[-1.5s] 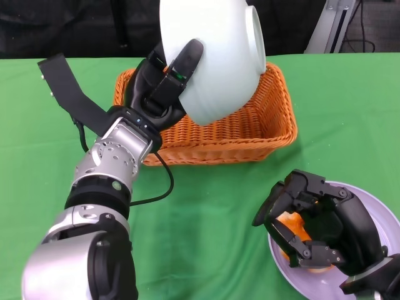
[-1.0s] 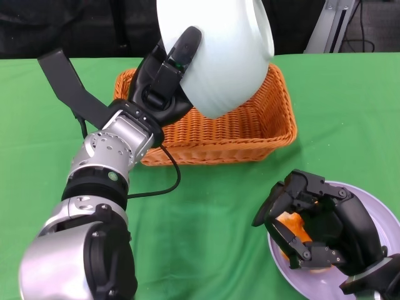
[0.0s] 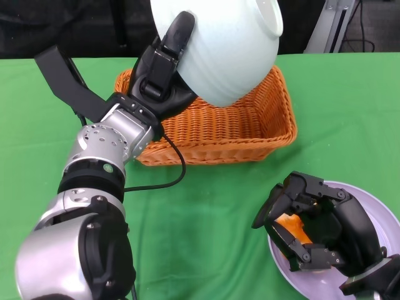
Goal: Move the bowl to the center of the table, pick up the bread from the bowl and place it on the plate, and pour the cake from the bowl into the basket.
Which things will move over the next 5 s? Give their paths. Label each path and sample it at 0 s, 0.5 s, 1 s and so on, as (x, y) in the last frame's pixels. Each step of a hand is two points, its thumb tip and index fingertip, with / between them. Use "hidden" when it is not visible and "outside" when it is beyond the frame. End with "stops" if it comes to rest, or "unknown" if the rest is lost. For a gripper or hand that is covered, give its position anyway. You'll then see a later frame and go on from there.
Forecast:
pale green bowl: (214, 36) (214, 36) (214, 36) (214, 36) (215, 35) (220, 33) (226, 32) (219, 44) (205, 27) stops
yellow and pink cake: hidden hidden hidden hidden hidden hidden (191, 51) (221, 117) (173, 129) stops
left robot hand: (188, 14)/(179, 17) (187, 14)/(179, 17) (187, 14)/(179, 17) (187, 14)/(179, 17) (188, 14)/(180, 17) (203, 24)/(192, 20) (222, 41)/(207, 27) (199, 31)/(188, 27) (173, 1)/(166, 9) (177, 5)/(169, 11) (193, 23)/(179, 19)

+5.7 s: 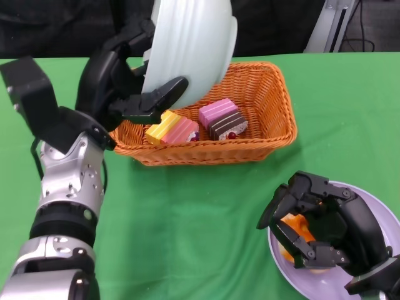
pale green bowl: (189, 36) (173, 47) (151, 68) (140, 104) (151, 143) (158, 192) (159, 214) (156, 216) (153, 218) (154, 219) (157, 221)
left robot hand: (185, 81)/(171, 58) (169, 118)/(154, 93) (141, 148)/(143, 132) (125, 185)/(133, 175) (126, 220)/(133, 213) (122, 259)/(130, 253) (121, 279)/(135, 264) (123, 286)/(146, 257) (125, 292)/(157, 250) (127, 286)/(153, 215) (130, 276)/(145, 173)
right robot hand: (272, 222)/(258, 227) (274, 212)/(262, 221) (280, 200)/(266, 210) (283, 196)/(268, 206) (287, 187)/(273, 197) (288, 185)/(274, 195) (287, 186)/(273, 196) (286, 188)/(272, 198) stops

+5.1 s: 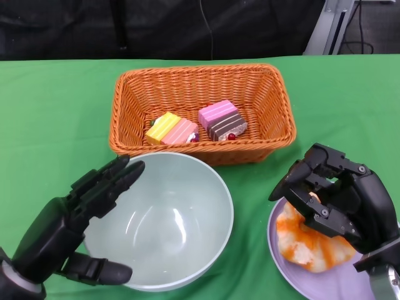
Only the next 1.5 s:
left robot hand: (131, 274)/(143, 164) (122, 213)/(106, 116) (118, 159)/(122, 133) (127, 169)/(138, 159)
right robot hand: (285, 189)/(270, 199) (286, 189)/(271, 199) (298, 179)/(281, 189) (304, 172)/(287, 182)

